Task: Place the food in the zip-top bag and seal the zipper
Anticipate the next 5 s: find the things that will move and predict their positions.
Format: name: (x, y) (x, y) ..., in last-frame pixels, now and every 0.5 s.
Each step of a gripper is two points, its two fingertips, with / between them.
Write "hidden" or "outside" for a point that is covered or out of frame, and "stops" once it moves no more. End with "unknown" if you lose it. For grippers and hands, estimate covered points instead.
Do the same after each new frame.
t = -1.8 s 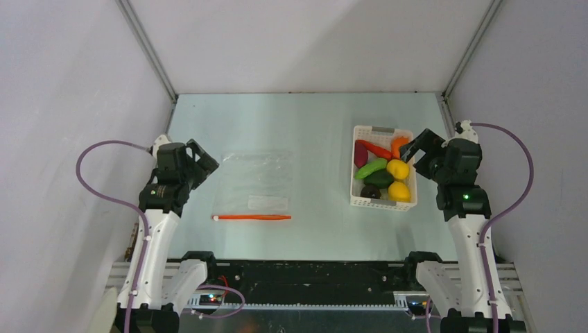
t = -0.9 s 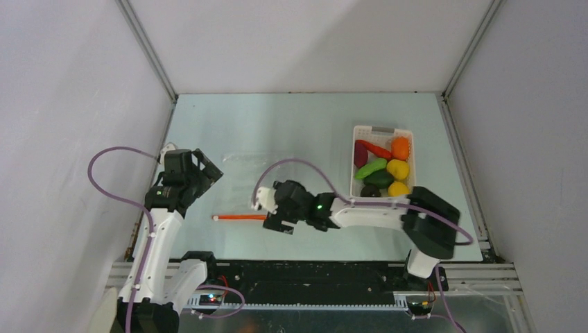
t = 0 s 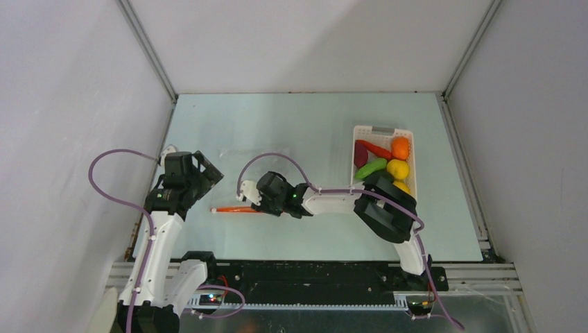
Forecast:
clear zip-top bag with orange zipper: (253, 182) (256, 167) (261, 160) (265, 164) (263, 166) (259, 166) (255, 168) (259, 176) (258, 174) (255, 172) (265, 178)
left gripper: (198, 153)/(223, 177) (192, 149)/(226, 165) (200, 142)/(236, 156) (226, 133)/(254, 154) (231, 132)/(255, 154) (238, 139)/(253, 157) (246, 153)/(251, 158) (258, 162)/(262, 165) (249, 166)/(253, 169) (238, 166)/(242, 168) (253, 169)/(256, 171)
right gripper: (254, 209)/(258, 212) (258, 180)/(262, 183) (260, 163)/(263, 166) (258, 167)/(261, 169) (258, 171)/(261, 174) (261, 171)/(264, 174) (262, 168)/(266, 175) (268, 160)/(275, 171) (277, 165)/(283, 174) (275, 169)/(281, 179) (290, 179)/(294, 186)

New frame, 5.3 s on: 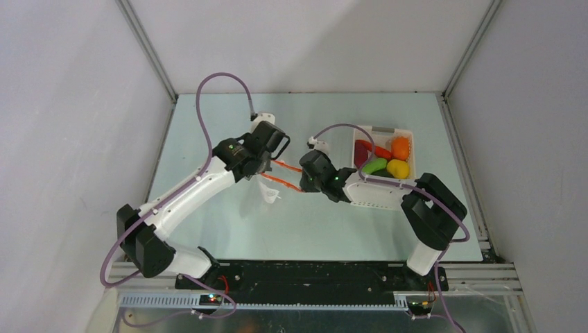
right gripper: (300, 186)/(303, 190) (324, 175)/(336, 181) (350, 174)/(368, 187) (361, 176)/(378, 191) (366, 177)/(383, 194) (367, 179)/(384, 195) (371, 179)/(388, 193) (377, 179)/(394, 190) (377, 179)/(395, 191) (373, 183)/(391, 192) (372, 178)/(389, 186)

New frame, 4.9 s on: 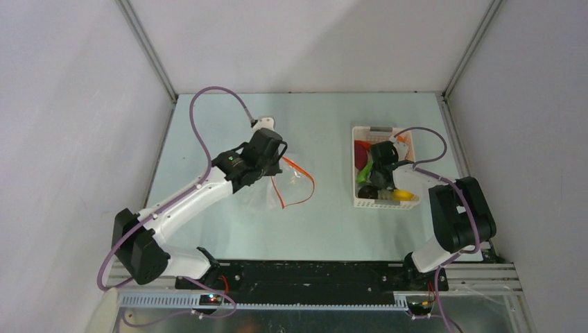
clear zip-top bag with orange zipper: (277, 183) (277, 184) (272, 187) (272, 190) stops
dark green avocado: (379, 178) (385, 168) (340, 161) (290, 172) (278, 180) (269, 188) stops
left gripper: (271, 173)/(275, 174) (270, 174)/(274, 175) (265, 175)/(269, 176) (262, 179)/(266, 179) stops
right gripper: (371, 179)/(389, 187) (377, 169)/(393, 178) (328, 172)/(346, 187) (281, 187)/(300, 197) (271, 192)/(287, 201) (278, 187)/(293, 200) (334, 169)/(353, 180) (361, 164)/(381, 180) (360, 163)/(384, 182) (359, 160)/(380, 179) (361, 162)/(378, 177)

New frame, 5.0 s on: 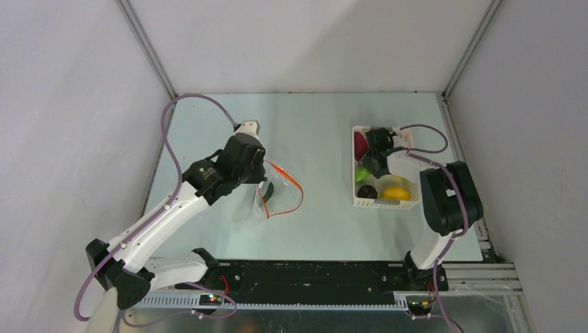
light green cucumber: (367, 169) (377, 159) (327, 163) (285, 174) (277, 186) (278, 197) (286, 193) (281, 198) (276, 199) stops
right gripper: (361, 162)/(378, 177) (374, 152)/(386, 165) (319, 162)/(335, 179) (278, 178)/(294, 194) (269, 189)/(283, 205) (271, 192)/(282, 205) (279, 181)/(294, 189) (296, 180)/(317, 186) (344, 171)/(363, 178) (367, 168)/(391, 178) (371, 170)/(395, 177)

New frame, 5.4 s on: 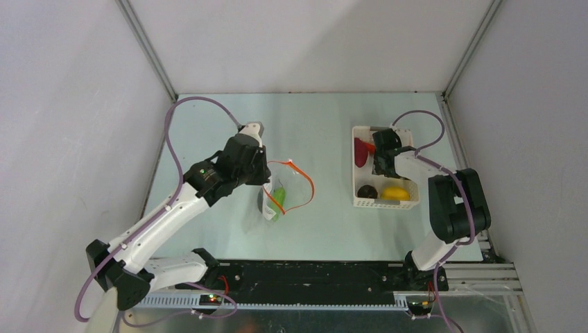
round yellow lemon: hidden (393, 166) hidden hidden (303, 173) (286, 197) (276, 205) stops
right gripper: (374, 172)/(399, 176) (373, 169)/(397, 172) (376, 166)/(397, 171) (336, 170)/(356, 181) (295, 184)/(315, 197) (277, 191)/(294, 203) (288, 180)/(301, 196) (349, 170)/(368, 180) (375, 177)/(405, 183) (376, 186)/(408, 193) (376, 191)/(406, 196)

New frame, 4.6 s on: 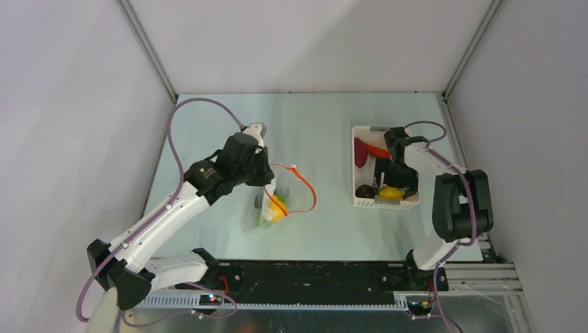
clear zip-top bag with orange zipper: (279, 197) (279, 197) (279, 197) (279, 197) (279, 197) (279, 197) (280, 195) (288, 191) (301, 184) (305, 185) (298, 188)
dark green avocado: (263, 199) (263, 199) (263, 199) (263, 199) (263, 199) (261, 199) (261, 196) (280, 186) (308, 181) (311, 182) (302, 186)
light green cucumber: (270, 210) (270, 210) (270, 210) (270, 210) (270, 210) (268, 211) (265, 213) (279, 209) (315, 197) (317, 197) (308, 204)
round yellow lemon: (275, 208) (275, 208) (275, 208) (275, 208) (275, 208) (275, 208) (275, 210) (281, 212) (306, 208) (307, 209) (296, 215)
oval yellow mango: (391, 192) (391, 192) (394, 188) (390, 168) (325, 174) (294, 184) (288, 186) (286, 193) (295, 187) (298, 188) (290, 192)
right gripper: (376, 188)/(408, 195) (377, 192)/(406, 197) (380, 184)/(409, 191) (377, 166)/(402, 173) (312, 179)/(335, 187) (280, 186)/(300, 192) (283, 184)/(302, 188) (303, 176)/(324, 184) (333, 166)/(348, 173) (345, 162)/(356, 176) (336, 165)/(353, 181)

